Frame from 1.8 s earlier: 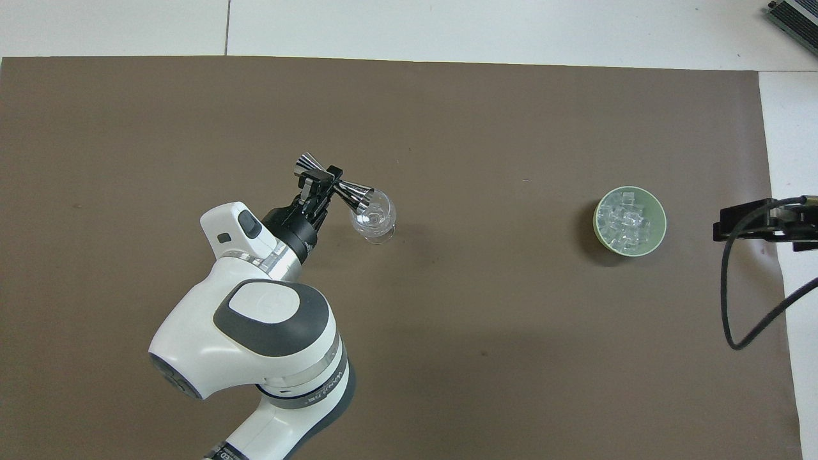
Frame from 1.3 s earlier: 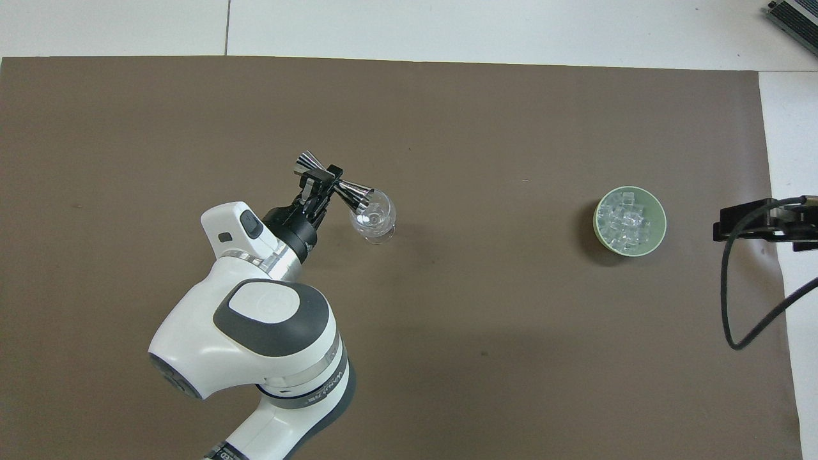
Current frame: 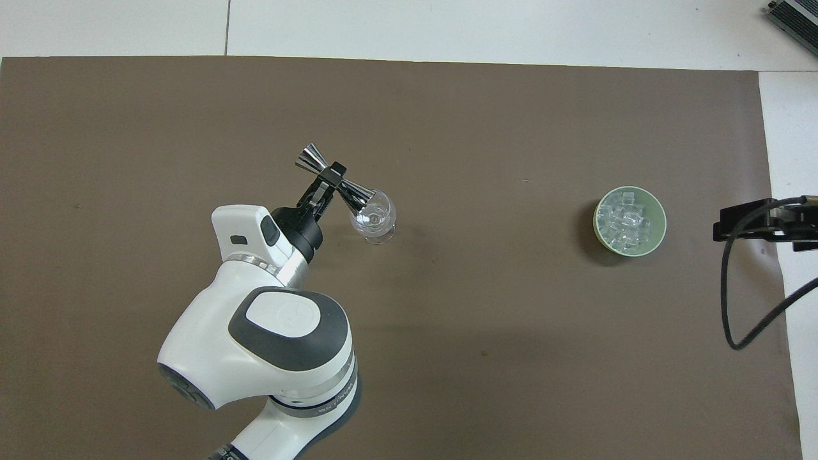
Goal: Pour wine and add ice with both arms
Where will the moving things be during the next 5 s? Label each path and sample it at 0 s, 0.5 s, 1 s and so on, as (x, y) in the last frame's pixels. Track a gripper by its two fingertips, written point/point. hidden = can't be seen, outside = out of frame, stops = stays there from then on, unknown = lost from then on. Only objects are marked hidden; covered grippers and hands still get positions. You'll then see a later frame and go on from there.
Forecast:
steel jigger: (336, 179) (332, 178) (303, 168) (238, 160) (159, 168) (109, 188) (92, 200) (91, 203) (90, 199) (95, 191) (104, 185)
robot's left gripper: (340, 166)/(335, 174) (337, 165)/(332, 173) (290, 145)/(289, 155) (221, 145)/(225, 155) (142, 156)/(152, 165) (105, 174)/(117, 181) (93, 194)/(104, 200) (95, 194)/(106, 200) (92, 191)/(103, 195) (102, 183)/(112, 188) (109, 178)/(119, 183)
robot's right gripper: (796, 241)/(720, 232) (796, 241)/(720, 232) (796, 241)/(720, 232) (802, 234)/(726, 224) (750, 217)/(684, 217) (708, 196)/(653, 209) (676, 188)/(628, 202) (661, 201)/(616, 215) (649, 211)/(617, 219) (647, 217)/(619, 222) (645, 216)/(619, 220)

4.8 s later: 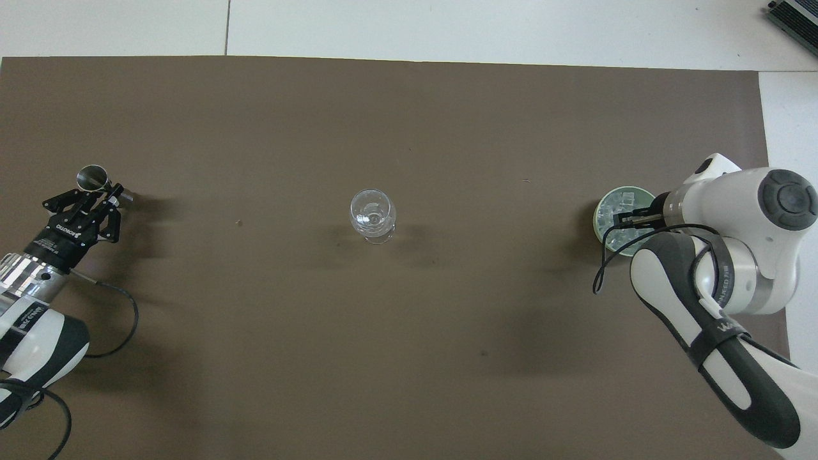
clear ice cube: hidden hidden hidden hidden hidden (608, 184) (544, 184) (464, 185) hidden hidden hidden
robot's left gripper: (108, 179)/(118, 184) (111, 178)/(121, 183) (111, 179)/(121, 183) (113, 180)/(123, 185) (114, 181)/(124, 186) (109, 179)/(128, 188) (107, 179)/(128, 189) (100, 177)/(130, 192) (86, 176)/(129, 196) (76, 170)/(120, 191) (65, 163)/(112, 184)
robot's right gripper: (646, 218)/(619, 221) (642, 217)/(618, 219) (634, 218)/(622, 219) (643, 209)/(631, 210) (657, 196)/(644, 196) (621, 183)/(606, 181) (555, 179)/(540, 175) (472, 181)/(458, 176) (412, 191)/(398, 186) (382, 201)/(369, 196) (379, 197)/(366, 192)

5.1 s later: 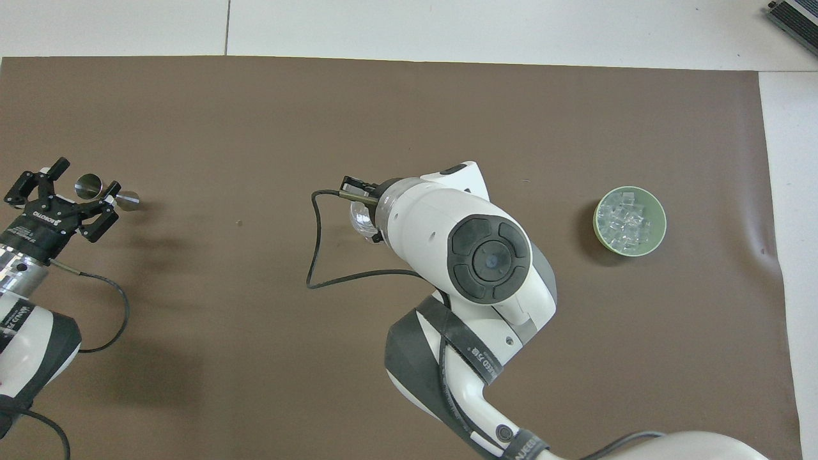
robot's left gripper: (65, 160)/(114, 182) (78, 143)/(131, 173) (86, 109)/(128, 163) (82, 94)/(91, 156) (66, 120)/(28, 170) (76, 173)/(5, 193) (85, 185)/(6, 188) (88, 189)/(9, 191) (92, 216)/(14, 212) (109, 223)/(32, 215) (103, 222)/(25, 216)
robot's right gripper: (378, 196)/(364, 191) (378, 198)/(359, 191) (382, 200)/(355, 190) (422, 183)/(371, 161) (507, 168)/(452, 148) (587, 164)/(529, 145) (665, 181)/(602, 164) (725, 189)/(658, 175) (775, 205)/(704, 194) (798, 224)/(725, 213) (796, 228)/(721, 217)

